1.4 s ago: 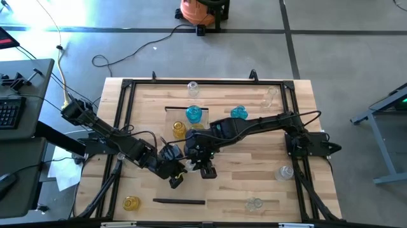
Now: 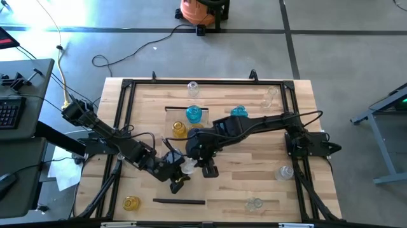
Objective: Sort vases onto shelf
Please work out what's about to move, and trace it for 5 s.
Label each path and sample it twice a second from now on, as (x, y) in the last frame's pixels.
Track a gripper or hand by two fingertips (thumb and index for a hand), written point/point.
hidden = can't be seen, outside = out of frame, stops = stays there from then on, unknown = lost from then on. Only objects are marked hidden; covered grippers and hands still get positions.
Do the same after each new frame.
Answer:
robot's right gripper: (194, 167)/(193, 161) (195, 167)/(194, 166) (201, 165)/(201, 165) (197, 172)/(197, 171) (202, 170)/(202, 170) (204, 174)/(204, 174) (201, 174)/(201, 174) (197, 169)/(197, 169) (195, 168)/(194, 164) (194, 169)/(192, 164) (194, 164)/(193, 158)

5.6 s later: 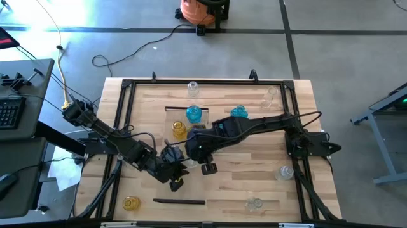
robot's left gripper: (187, 169)/(188, 173) (181, 161)/(183, 165) (181, 161)/(181, 161) (184, 163)/(184, 163) (189, 164)/(189, 164) (191, 162)/(191, 162) (191, 164)/(191, 164) (179, 158)/(179, 158) (164, 152)/(164, 152) (157, 146)/(157, 146) (157, 146)/(157, 146)
robot's right gripper: (193, 159)/(192, 153) (193, 157)/(193, 153) (197, 151)/(198, 151) (207, 162)/(207, 162) (206, 164)/(206, 164) (207, 168)/(207, 168) (205, 165)/(205, 165) (206, 156)/(206, 156) (207, 151)/(207, 151) (204, 148)/(204, 148) (200, 146)/(200, 146)

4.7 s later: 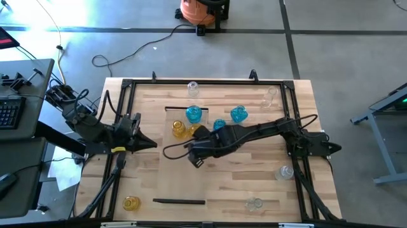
robot's left gripper: (157, 146)/(157, 146) (157, 146)/(157, 146) (157, 146)/(157, 146) (147, 119)/(147, 119) (138, 89)/(138, 89) (159, 71)/(159, 71) (177, 50)/(177, 50) (187, 45)/(187, 45) (171, 56)/(171, 56) (176, 64)/(176, 64) (181, 76)/(181, 76)
robot's right gripper: (202, 147)/(202, 147) (200, 146)/(200, 146) (201, 143)/(201, 143) (206, 130)/(206, 130) (209, 94)/(209, 94) (212, 56)/(212, 56) (221, 56)/(221, 56) (226, 57)/(226, 57) stops

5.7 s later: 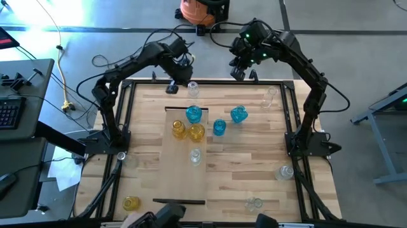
hand on the left: (148, 223)/(141, 214) outside outside outside outside outside outside (152, 214)/(152, 204) (149, 214)/(150, 203) (133, 203)/(134, 192) (126, 197)/(125, 185)
hand on the right: outside outside outside outside (227, 216)/(234, 204) (228, 219)/(235, 209) (232, 223)/(237, 213) (238, 225)/(240, 216) stops
robot's left gripper: (187, 86)/(187, 86) (189, 80)/(189, 80) (178, 57)/(178, 57) (175, 55)/(175, 55) (175, 54)/(175, 54) (177, 54)/(177, 54) (179, 63)/(179, 63) (183, 69)/(183, 69) (186, 70)/(186, 72) (160, 42)/(162, 45) (162, 55)/(162, 58)
robot's right gripper: (229, 65)/(229, 65) (220, 63)/(220, 63) (206, 65)/(206, 65) (194, 62)/(194, 62) (203, 66)/(203, 66) (206, 75)/(206, 75) (209, 81)/(209, 81) (210, 87)/(210, 87) (213, 88)/(213, 88) stops

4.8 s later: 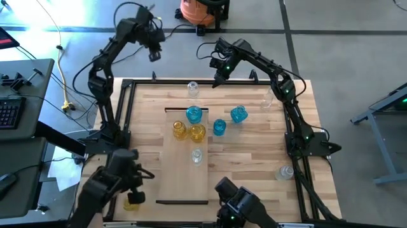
hand on the left: (123, 195)/(123, 183) (129, 199)/(128, 187) (133, 199)/(132, 187) (132, 180)/(130, 169) (132, 183)/(130, 172) (131, 181)/(129, 170) (130, 178)/(129, 168) (134, 172)/(128, 163) (117, 220)/(111, 210) outside outside
hand on the right: (240, 225)/(242, 215) (241, 225)/(243, 215) (241, 225)/(243, 216) (241, 225)/(243, 217) (241, 225)/(243, 217) (242, 226)/(244, 217) (242, 227)/(244, 218) outside (221, 218)/(229, 208) (222, 208)/(230, 197) (226, 214)/(233, 202)
robot's left gripper: (160, 47)/(161, 50) (168, 58)/(168, 59) (167, 54)/(168, 55) (158, 48)/(158, 48) (165, 55)/(165, 55) (163, 58)/(163, 58) (162, 43)/(162, 43) (163, 37)/(163, 37) (165, 20)/(165, 20) (160, 22)/(160, 22) (166, 26)/(166, 26)
robot's right gripper: (212, 88)/(212, 88) (214, 87)/(214, 87) (213, 87)/(213, 87) (214, 89)/(214, 89) (214, 89)/(214, 89) (214, 89)/(214, 89) (215, 90)/(215, 90) (211, 82)/(211, 82) (196, 64)/(196, 64) (198, 67)/(198, 67) (201, 74)/(201, 74)

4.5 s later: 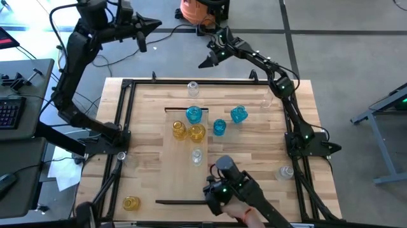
clear glass vase: (197, 157) (197, 157) (196, 157) (196, 157) (196, 157) (196, 157) (196, 157) (192, 159) (188, 160) stops
wooden shelf with black ends: (184, 156) (184, 156) (184, 156) (183, 156) (183, 156) (183, 156) (183, 156) (180, 157) (177, 158) stops
hand on the right: (222, 208)/(230, 197) (226, 214)/(233, 202) (229, 212)/(232, 202) (227, 214)/(229, 203) (229, 215)/(231, 204) (229, 210)/(231, 199) (227, 210)/(230, 199) (224, 212)/(227, 202) (221, 215)/(223, 204) (219, 216)/(222, 205) (218, 217)/(221, 206)
robot's left gripper: (160, 22)/(160, 22) (166, 26)/(166, 26) (165, 24)/(165, 24) (165, 24)/(165, 24) (165, 24)/(165, 24) (168, 27)/(168, 27) stops
robot's right gripper: (198, 67)/(198, 67) (201, 74)/(201, 74) (210, 80)/(210, 80) (205, 79)/(205, 79) (208, 83)/(208, 83) (208, 77)/(208, 77) (206, 81)/(206, 81) (202, 82)/(202, 82) (199, 82)/(199, 82) (197, 83)/(197, 83) (198, 87)/(198, 81)

